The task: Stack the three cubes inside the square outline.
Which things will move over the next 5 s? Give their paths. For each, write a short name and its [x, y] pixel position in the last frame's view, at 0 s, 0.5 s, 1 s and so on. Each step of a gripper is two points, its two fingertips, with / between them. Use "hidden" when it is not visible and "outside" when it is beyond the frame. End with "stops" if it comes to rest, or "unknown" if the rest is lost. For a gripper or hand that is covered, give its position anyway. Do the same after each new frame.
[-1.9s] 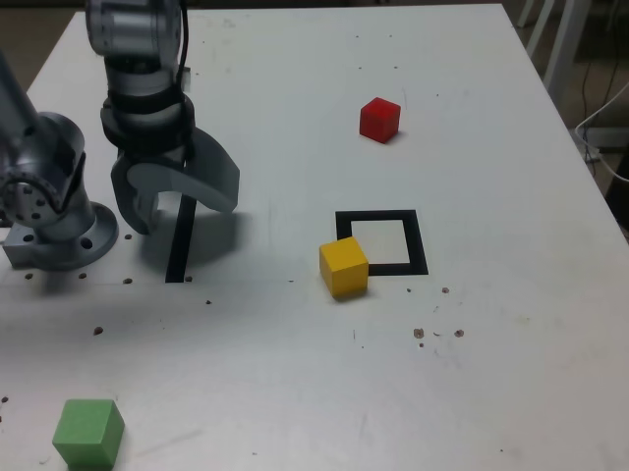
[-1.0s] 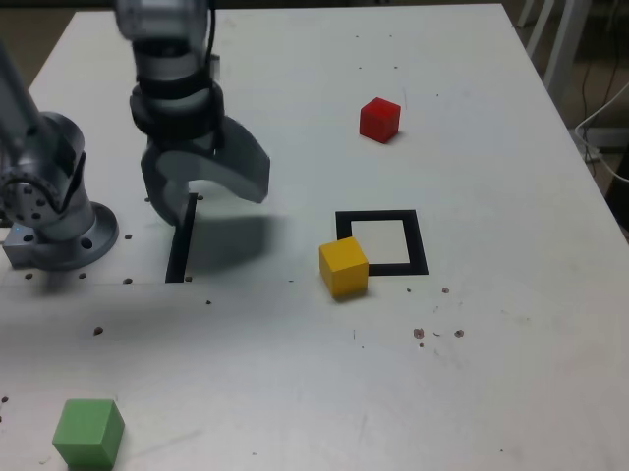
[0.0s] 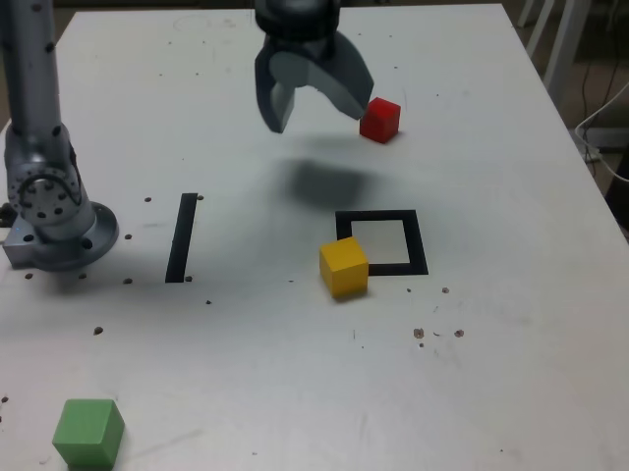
red cube: [379, 120] [379, 120] [379, 120] [379, 120] [376, 122] [370, 134] [368, 152] [366, 188] [366, 213] [368, 229] [371, 235]
gripper: [366, 136]/[291, 121] [393, 117]/[326, 94] [410, 125]/[348, 101] [396, 134]/[364, 121] [383, 140]/[362, 131] [380, 143]/[359, 134] [381, 176]/[356, 170] [381, 213]/[354, 209] [383, 236]/[354, 232] [385, 252]/[357, 248] [389, 256]/[360, 252]

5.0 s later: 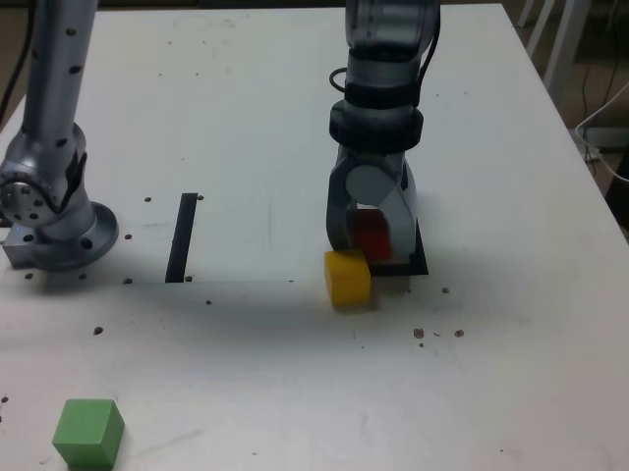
yellow cube: [348, 278] [348, 278] [348, 277] [348, 277] [348, 277] [348, 277] [348, 277] [343, 275] [330, 272] [308, 226] [324, 182]
gripper: [389, 256]/[360, 252] [410, 252]/[365, 246] [434, 255]/[353, 243] [419, 221]/[335, 213] [394, 235]/[306, 224] [385, 269]/[297, 258] [380, 291]/[296, 277] [342, 298]/[310, 291] [340, 296]/[311, 290] [319, 265]/[290, 260] [339, 200]/[309, 197]

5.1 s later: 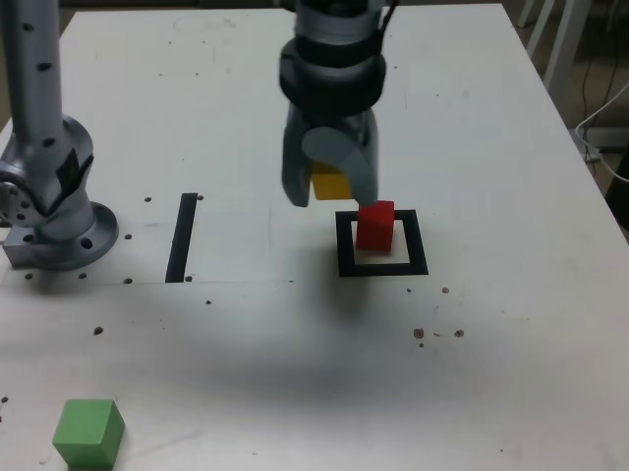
yellow cube: [332, 174] [365, 182] [371, 190] [375, 194] [374, 199] stops
gripper: [348, 197]/[318, 194] [380, 207]/[351, 201] [384, 215]/[356, 208] [388, 218]/[360, 211] [408, 229]/[358, 216] [431, 236]/[347, 213] [373, 184]/[283, 172] [276, 236]/[178, 217] [204, 279]/[100, 253] [154, 322]/[44, 291] [132, 416]/[18, 376]

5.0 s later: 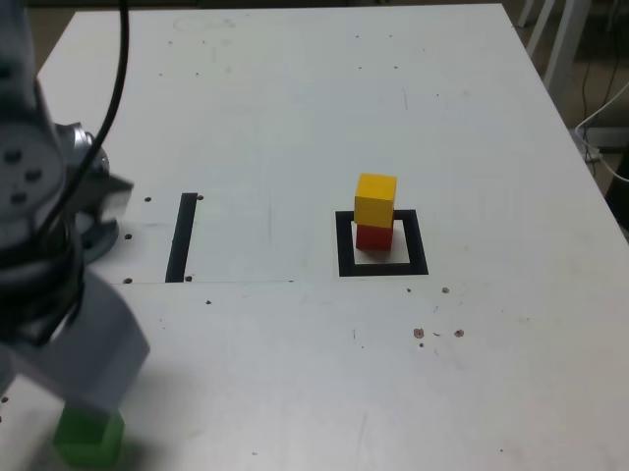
green cube: [88, 435] [88, 435] hidden hidden hidden hidden hidden [183, 266] [240, 233] [312, 192] [347, 171]
gripper: [132, 416]/[18, 376] [130, 468]/[18, 425] outside/[26, 443] outside/[42, 452] outside/[57, 455] [89, 466]/[56, 449] [114, 424]/[79, 409] [193, 322]/[157, 311] [292, 259]/[257, 250] [334, 219]/[300, 213] [365, 194]/[332, 188]

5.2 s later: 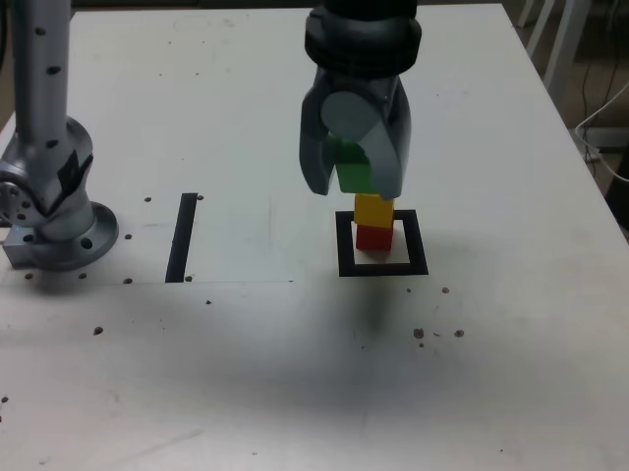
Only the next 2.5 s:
green cube: [358, 165] [364, 166] [371, 167] [374, 169] stops
gripper: [373, 194]/[341, 187] [378, 192]/[347, 184] [383, 196]/[353, 188] [437, 208]/[347, 182] [418, 167]/[324, 147] [313, 154]/[220, 137]

